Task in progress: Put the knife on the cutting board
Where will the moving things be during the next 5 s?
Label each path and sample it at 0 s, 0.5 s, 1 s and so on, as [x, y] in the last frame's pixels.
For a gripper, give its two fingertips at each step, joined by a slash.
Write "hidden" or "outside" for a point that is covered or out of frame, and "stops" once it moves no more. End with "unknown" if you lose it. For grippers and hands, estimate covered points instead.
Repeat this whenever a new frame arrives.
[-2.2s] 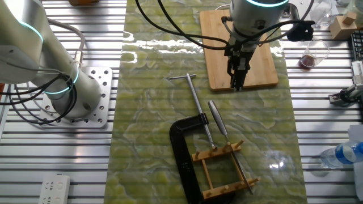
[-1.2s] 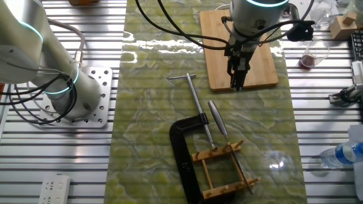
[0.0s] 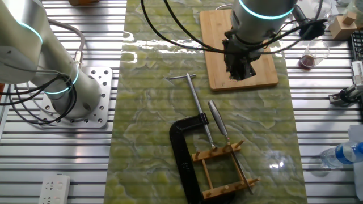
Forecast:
gripper: [229, 70]/[234, 80] [231, 79]/[231, 80] [225, 93]/[225, 93] [224, 110]/[224, 110] [231, 119]/[231, 119] [233, 126]/[233, 126] [232, 127]/[233, 127] [229, 127]/[236, 127] [233, 127]/[233, 127] [230, 127]/[236, 127] [230, 136]/[237, 135]

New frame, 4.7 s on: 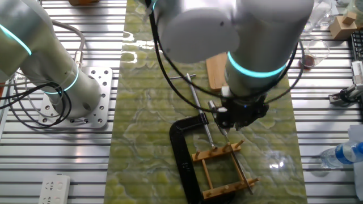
gripper: [230, 129]/[236, 129] [232, 139]/[238, 137] [231, 139]/[238, 137] [230, 138]/[237, 137] [230, 138]/[236, 136] [229, 140]/[235, 139] [229, 140]/[235, 139] [228, 140]/[234, 139] [228, 140]/[233, 140] [230, 140]/[231, 140] [231, 138]/[231, 138]

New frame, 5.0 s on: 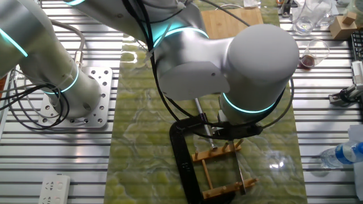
steel kitchen knife: [233, 146] [235, 144] [238, 140] [240, 136] [242, 130] [241, 118] [243, 105] [245, 91] [247, 79] stops
gripper: [231, 138]/[231, 138] [232, 136]/[232, 136] [237, 132]/[237, 132] [237, 128]/[237, 128] [241, 123]/[241, 123] [244, 113]/[244, 113] [247, 100]/[247, 100] [252, 86]/[252, 86] [256, 76]/[256, 76] stops

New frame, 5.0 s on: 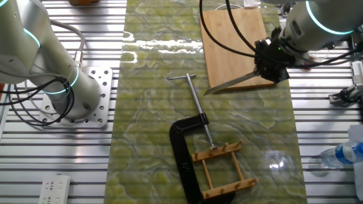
steel kitchen knife: [247, 76] [246, 76] [244, 59] [242, 47] [240, 40] [240, 41] [240, 41] [237, 33] [234, 24] [233, 25] [236, 21]
gripper: [257, 74]/[257, 74] [256, 74]/[256, 74] [251, 59]/[251, 59] [244, 40]/[244, 41] [244, 40]/[244, 40] [244, 40]/[244, 41] [244, 40]/[244, 41] [241, 33]/[241, 34] [237, 25]/[237, 25] [237, 24]/[237, 25] [240, 21]/[240, 21]

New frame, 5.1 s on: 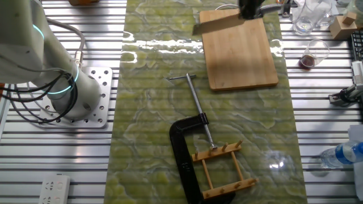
gripper: [240, 21]/[240, 21] [247, 13]/[247, 13] [247, 18]/[247, 18] [246, 19]/[246, 20] [244, 19]/[244, 19] [243, 19]/[243, 20] [242, 21]/[242, 21] stops

